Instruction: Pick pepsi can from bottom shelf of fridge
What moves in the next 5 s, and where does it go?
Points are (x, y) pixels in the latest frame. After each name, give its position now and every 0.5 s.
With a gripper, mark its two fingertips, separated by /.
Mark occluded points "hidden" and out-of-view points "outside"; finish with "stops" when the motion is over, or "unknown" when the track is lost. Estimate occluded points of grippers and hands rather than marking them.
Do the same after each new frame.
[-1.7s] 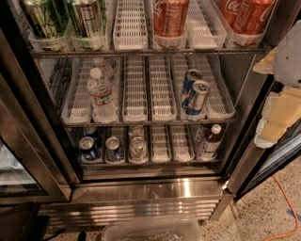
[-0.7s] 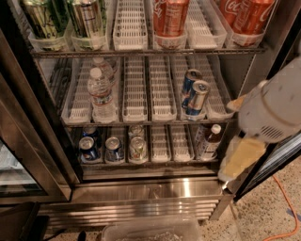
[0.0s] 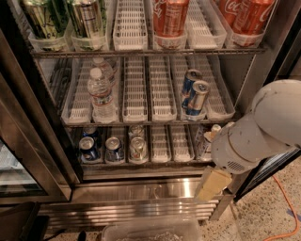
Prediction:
robot gripper: (204, 134)/(198, 200) (197, 144)/(188, 210) (185, 153)/(173, 217) (173, 160)/(157, 220) (166, 161)/(150, 220) (154, 166)/(134, 224) (142, 171)/(118, 227) (136, 169)/(112, 224) (134, 174)/(107, 230) (129, 180)/(98, 237) (119, 184)/(84, 238)

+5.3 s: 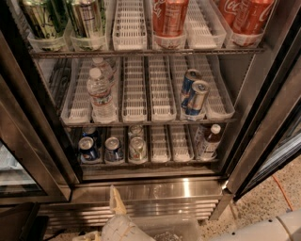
robot gripper: (112, 186)/(74, 239) (124, 175)/(82, 219) (136, 166)/(91, 198) (139, 166)/(93, 197) (137, 166)/(90, 195) (133, 166)/(86, 193) (130, 164)/(84, 190) (127, 158)/(87, 180) (128, 153)/(92, 170) (127, 152)/(96, 166) (127, 153)/(98, 164)

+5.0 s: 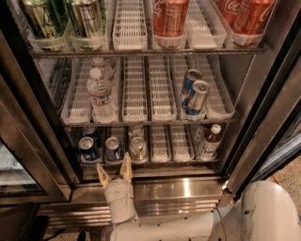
robot gripper: (127, 153)/(98, 164) (125, 153)/(98, 162) (123, 153)/(97, 161) (123, 149)/(97, 157) (124, 145)/(99, 152) (124, 144)/(100, 150) (125, 142)/(101, 148) (124, 142)/(101, 148) (124, 143)/(102, 147) (123, 142)/(102, 147) (120, 139)/(97, 145)

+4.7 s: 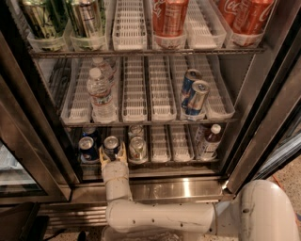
blue Pepsi can: (112, 149) (108, 144) (112, 145) (119, 149) (128, 151) (137, 151) (138, 151) (138, 151) (158, 145) (179, 140) (187, 137)
robot gripper: (123, 142)/(101, 146) (118, 137)/(95, 144) (122, 138)/(98, 145) (131, 141)/(106, 148) (139, 142)/(115, 152) (147, 141)/(123, 154) (148, 141)/(124, 154) (148, 141)/(124, 155) (168, 135)/(143, 147) (190, 127)/(165, 139) (198, 124)/(173, 138)

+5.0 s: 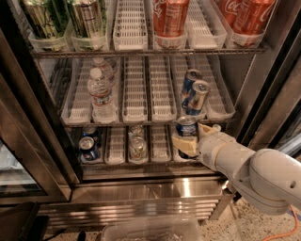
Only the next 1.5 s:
blue Pepsi can: (187, 137) (184, 141) (171, 147) (159, 153)
robot gripper: (198, 124)/(173, 138) (194, 127)/(170, 142) (179, 132)/(157, 150) (166, 137)/(145, 158)

